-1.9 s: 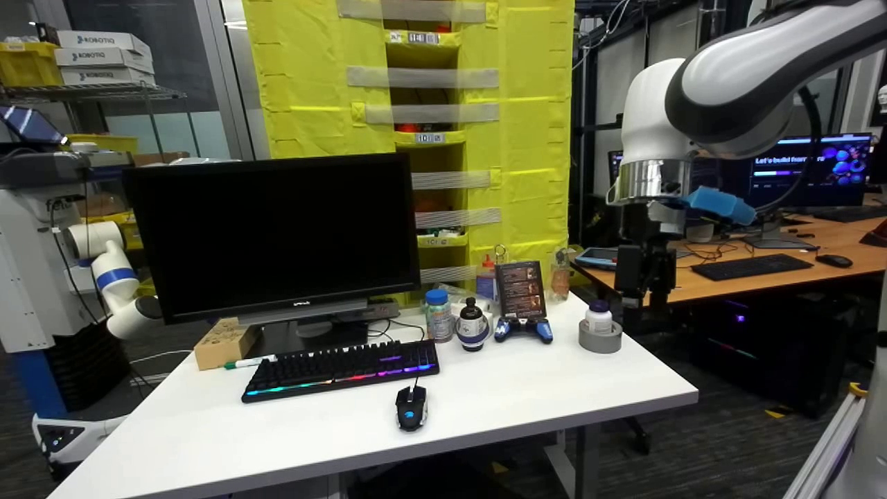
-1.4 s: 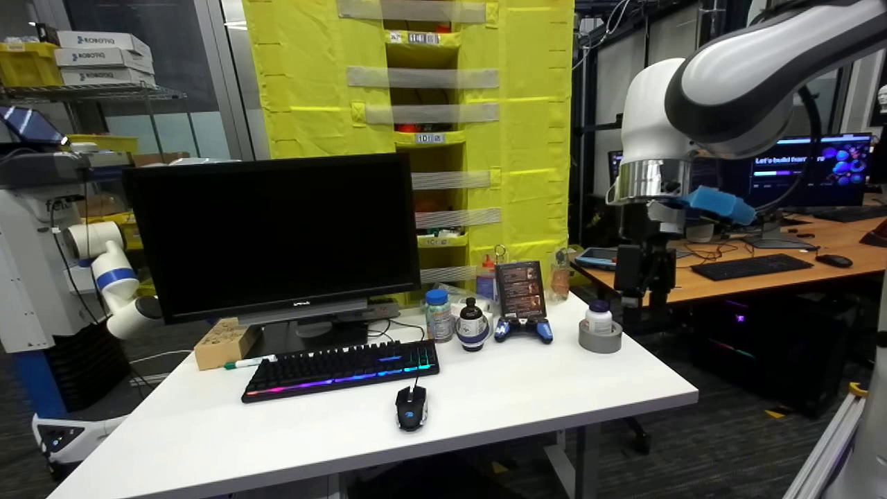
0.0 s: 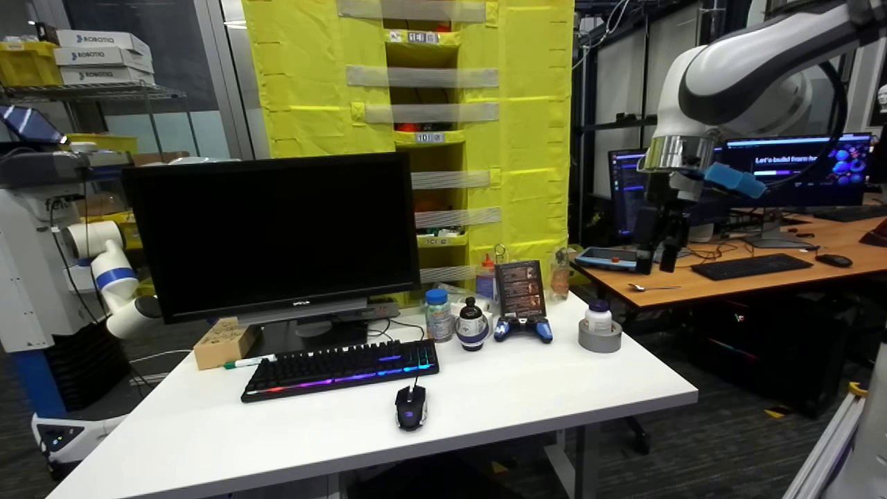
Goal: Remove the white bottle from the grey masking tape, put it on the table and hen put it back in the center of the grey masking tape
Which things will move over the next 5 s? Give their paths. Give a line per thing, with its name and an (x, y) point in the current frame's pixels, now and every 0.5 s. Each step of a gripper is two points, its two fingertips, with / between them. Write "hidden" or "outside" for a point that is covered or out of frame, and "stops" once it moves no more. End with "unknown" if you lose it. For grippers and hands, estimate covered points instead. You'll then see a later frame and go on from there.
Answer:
gripper: (664, 275)/(642, 277) (688, 275)/(669, 278) (663, 264)/(643, 269) (602, 252)/(577, 261) (580, 237)/(553, 244) (580, 237)/(553, 244) (581, 237)/(554, 244) (582, 239)/(556, 249) (593, 250)/(567, 260) (623, 266)/(594, 274) (612, 281)/(582, 287)

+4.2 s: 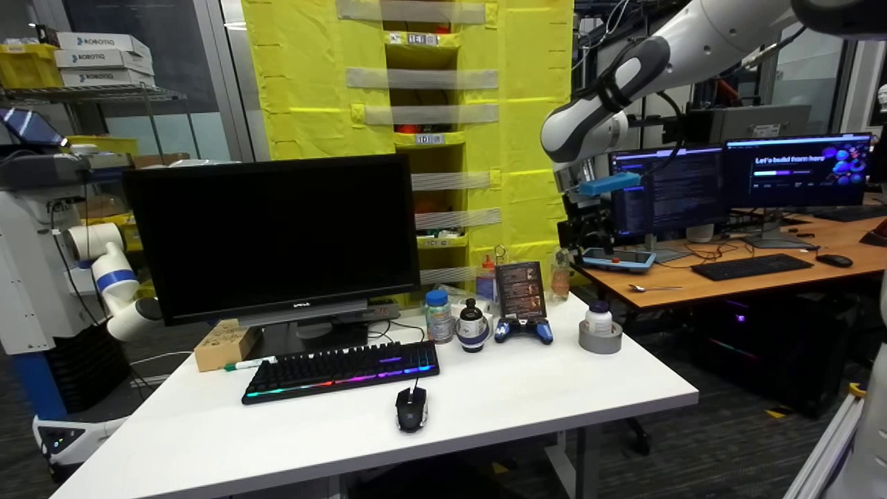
gripper: (609, 257)/(582, 266) (621, 272)/(591, 279) (608, 289)/(579, 296) (621, 295)/(591, 305) (627, 288)/(595, 298) (611, 294)/(581, 304) (611, 294)/(581, 305) (605, 298)/(576, 308) (614, 305)/(584, 316) (619, 305)/(595, 314) (612, 305)/(595, 311)

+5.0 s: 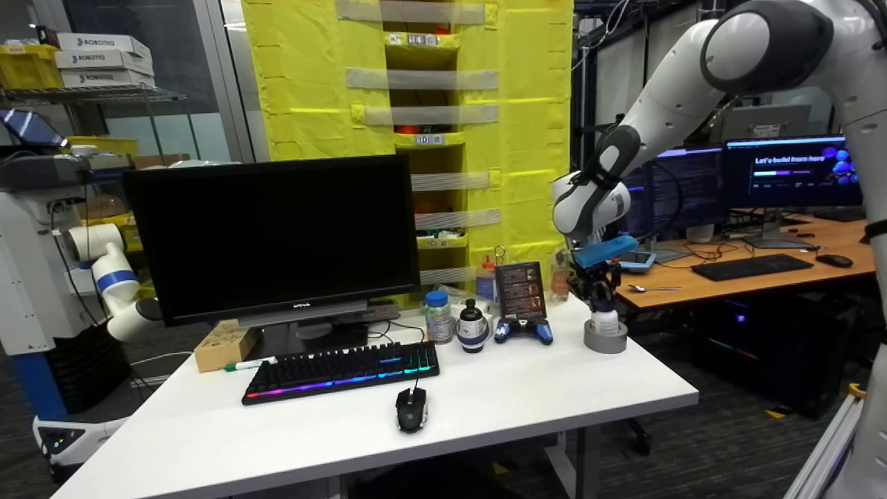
white bottle with dark cap: (604, 322) (599, 316) (595, 298) (587, 297) (577, 303) (568, 309) (562, 320) (554, 323) stops
gripper: (612, 305)/(595, 311) (607, 300)/(590, 306) (605, 279)/(588, 284) (594, 262)/(577, 267) (577, 268)/(563, 274) (571, 285)/(560, 293) (566, 300)/(556, 310) (558, 302)/(548, 311) (557, 308)/(546, 317) (559, 307)/(548, 316) (561, 297)/(542, 312)

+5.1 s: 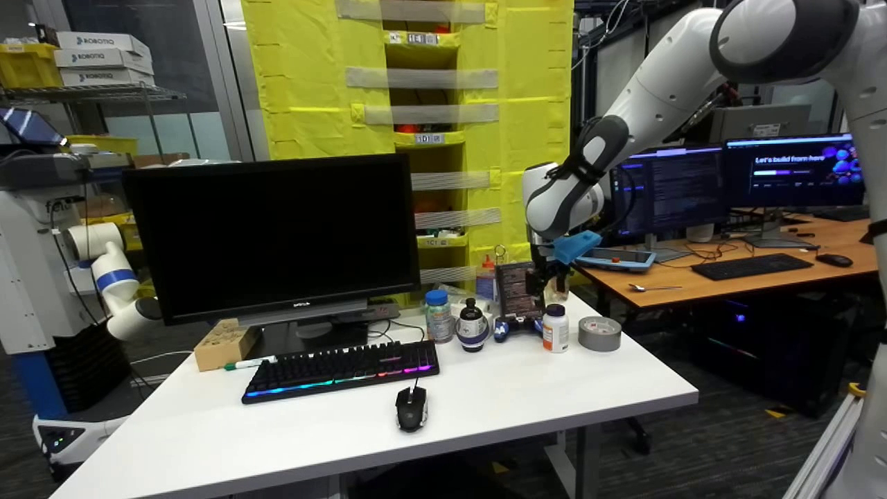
gripper: (561, 293)/(541, 307) (571, 277)/(545, 286) (590, 279)/(561, 285) (591, 283)/(561, 287) (591, 283)/(560, 287) (591, 283)/(560, 287) (591, 283)/(560, 287) (590, 283)/(560, 288) (582, 276)/(554, 286) (580, 281)/(551, 295) (577, 293)/(548, 306)

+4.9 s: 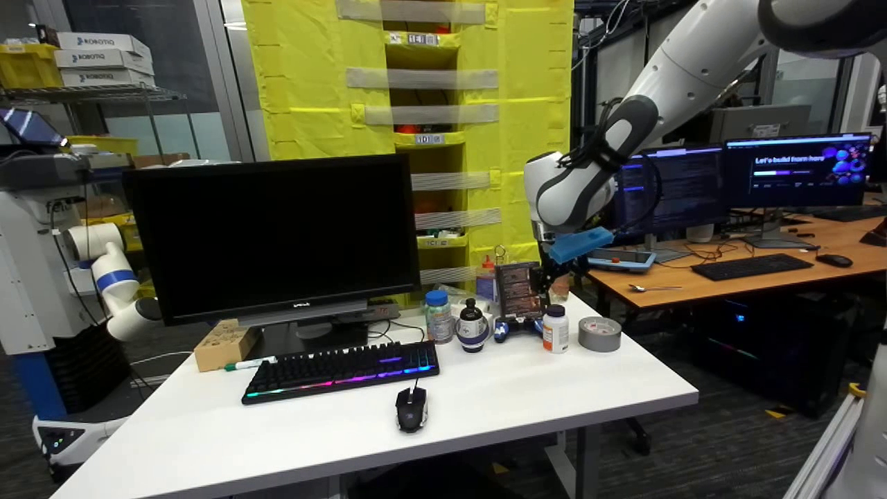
white bottle with dark cap: (556, 328) (556, 328) (556, 328) (556, 328) (553, 328) (551, 316) (562, 304) (577, 292) (591, 292) (602, 300) (607, 306)
gripper: (578, 292)/(549, 305) (574, 298)/(545, 311) (573, 307)/(544, 320) (567, 307)/(544, 318) (561, 310)/(545, 316) (560, 301)/(544, 307) (571, 275)/(553, 280) (590, 271)/(571, 275) (601, 274)/(581, 277) (616, 283)/(596, 286) (619, 289)/(598, 292)

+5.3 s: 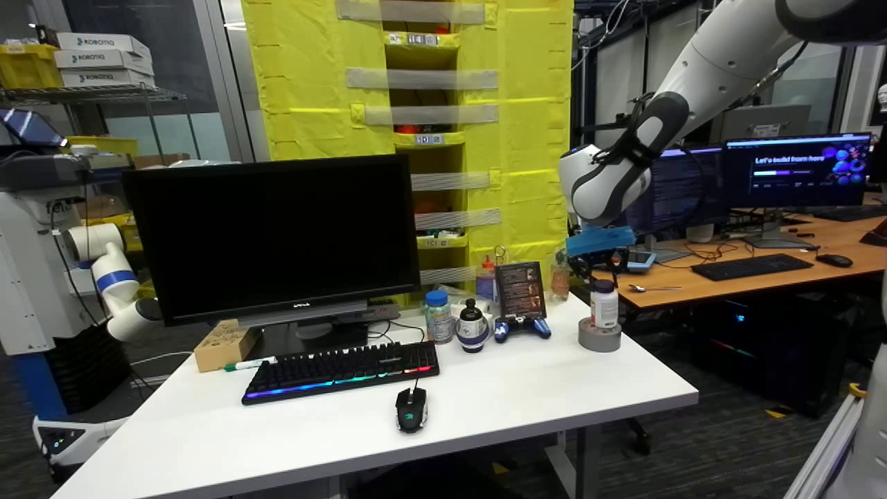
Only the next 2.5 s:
white bottle with dark cap: (604, 305) (603, 311) (601, 317) stops
gripper: (615, 287)/(595, 290) (611, 291)/(591, 294) (614, 289)/(580, 295) (607, 289)/(571, 295) (583, 285)/(548, 291) (580, 283)/(547, 292)

